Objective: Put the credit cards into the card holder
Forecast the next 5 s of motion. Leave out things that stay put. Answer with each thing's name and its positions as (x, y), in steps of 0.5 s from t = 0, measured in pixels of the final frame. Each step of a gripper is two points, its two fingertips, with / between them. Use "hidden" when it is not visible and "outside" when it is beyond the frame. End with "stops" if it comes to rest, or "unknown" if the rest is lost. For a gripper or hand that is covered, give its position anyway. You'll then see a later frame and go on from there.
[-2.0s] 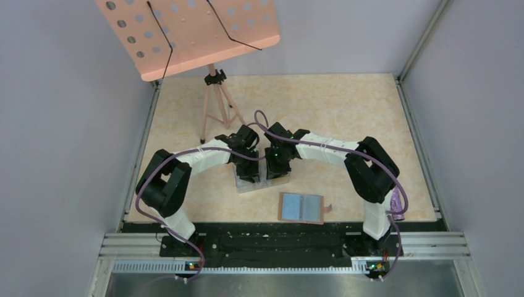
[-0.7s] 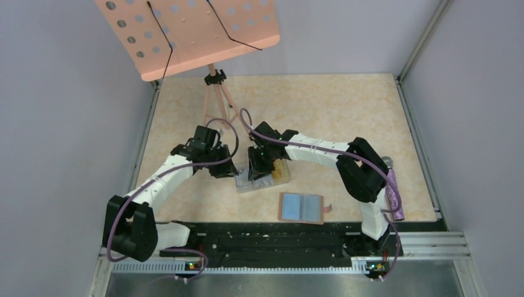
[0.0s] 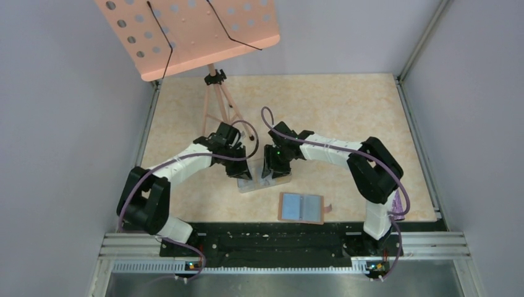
robot's left gripper: (251, 178)/(251, 178) (256, 180)/(256, 180) (258, 181)/(258, 181) (260, 178)/(260, 178) (261, 175)/(265, 175) (259, 177)/(263, 175) (263, 177)/(263, 176) (257, 176)/(261, 175) (260, 176)/(265, 175) (262, 177)/(266, 176) (261, 177)/(261, 177)
robot's right gripper: (263, 177)/(272, 177) (264, 176)/(272, 177) (263, 177)/(269, 178) (264, 177)/(269, 177) (267, 175)/(275, 176) (273, 167)/(282, 168) (279, 166)/(289, 167) (280, 172)/(290, 173) (287, 164)/(299, 165) (286, 176)/(292, 177) (286, 179)/(290, 179)

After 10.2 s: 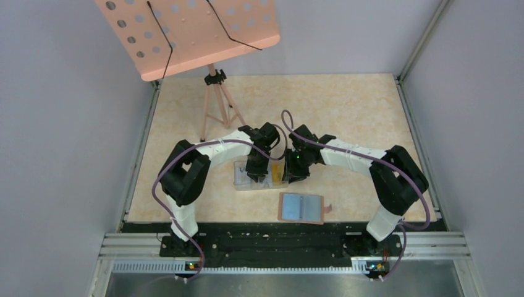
robot's left gripper: (258, 181)/(261, 182) (258, 182)/(259, 182) (263, 178)/(267, 178) (256, 183)/(261, 183) (258, 183)/(258, 183) (258, 182)/(259, 182) (259, 181)/(260, 181) (262, 178)/(264, 179) (268, 175)/(270, 175) (269, 176)/(269, 176) (264, 166)/(264, 166)

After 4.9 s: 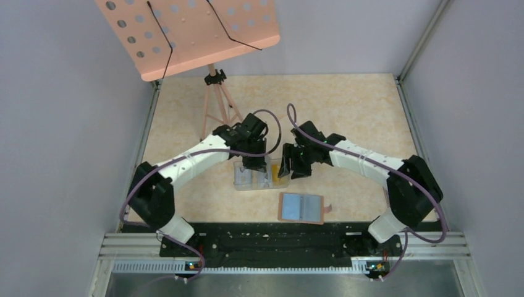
silver credit card: (262, 174) (270, 174) (282, 178) (288, 184) (294, 192) (307, 204) (309, 208) (308, 209) (306, 209) (305, 208) (303, 205)
robot's left gripper: (265, 170)/(265, 170) (269, 179)/(269, 179) (278, 183)/(278, 183) (278, 186)/(278, 186) (272, 194)/(276, 192) (268, 204)/(269, 204) (278, 207)/(278, 207) stops
robot's right gripper: (279, 176)/(291, 177) (288, 174)/(301, 176) (287, 184)/(292, 187) (285, 180)/(285, 180) (294, 189)/(294, 189) (313, 210)/(313, 210) (308, 207)/(308, 207) (306, 209)/(306, 209) (304, 208)/(304, 208) (303, 207)/(303, 207) (302, 202)/(302, 202)

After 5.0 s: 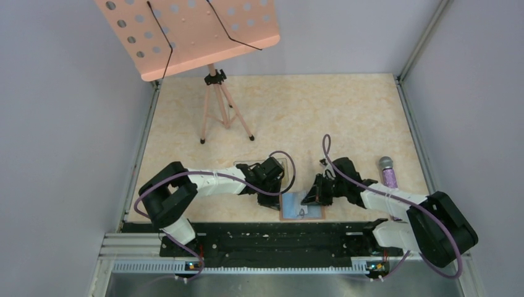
clear plastic card box: (260, 175) (260, 175) (260, 175) (260, 175) (260, 175) (261, 173) (261, 167) (261, 157) (261, 156) (263, 152) (264, 152)
robot's left gripper: (279, 209)/(279, 209) (280, 209)/(280, 209) (282, 208)/(282, 208) (285, 208)/(285, 208) (286, 208)/(286, 208) (281, 206)/(282, 206) (267, 187)/(270, 187) (268, 185)/(274, 184) (276, 206)/(284, 202) (285, 204)/(291, 200) (299, 200)/(305, 198)
robot's right gripper: (302, 202)/(302, 202) (303, 203)/(304, 204) (296, 203)/(303, 205) (298, 202)/(312, 205) (296, 208)/(303, 208) (293, 206)/(303, 207) (292, 201)/(306, 203) (299, 204)/(307, 204) (315, 212)/(315, 212) (312, 213)/(312, 213) (310, 213)/(311, 213)

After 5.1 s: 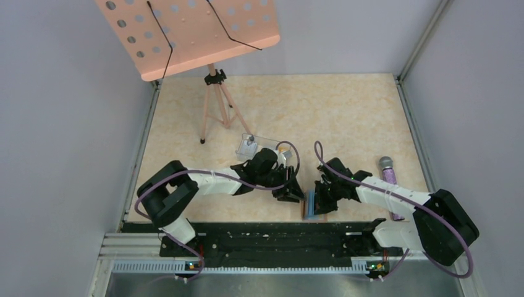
silver credit card: (307, 205) hidden (295, 204) hidden hidden hidden hidden hidden hidden hidden hidden
robot's left gripper: (301, 201)/(306, 198) (303, 203)/(303, 203) (282, 202)/(282, 202) (300, 201)/(306, 200) (307, 202)/(315, 199) (307, 206)/(311, 204) (302, 207)/(303, 207) (304, 208)/(304, 208) (304, 208)/(304, 208) (304, 208)/(306, 208) (305, 207)/(311, 205)
robot's right gripper: (310, 213)/(311, 213) (316, 208)/(316, 208) (309, 195)/(310, 195) (311, 194)/(311, 194) (317, 193)/(318, 194) (316, 197)/(316, 197) (316, 198)/(316, 198) (327, 192)/(327, 192) (327, 200)/(327, 200) (318, 199)/(319, 199) (318, 200)/(318, 200)

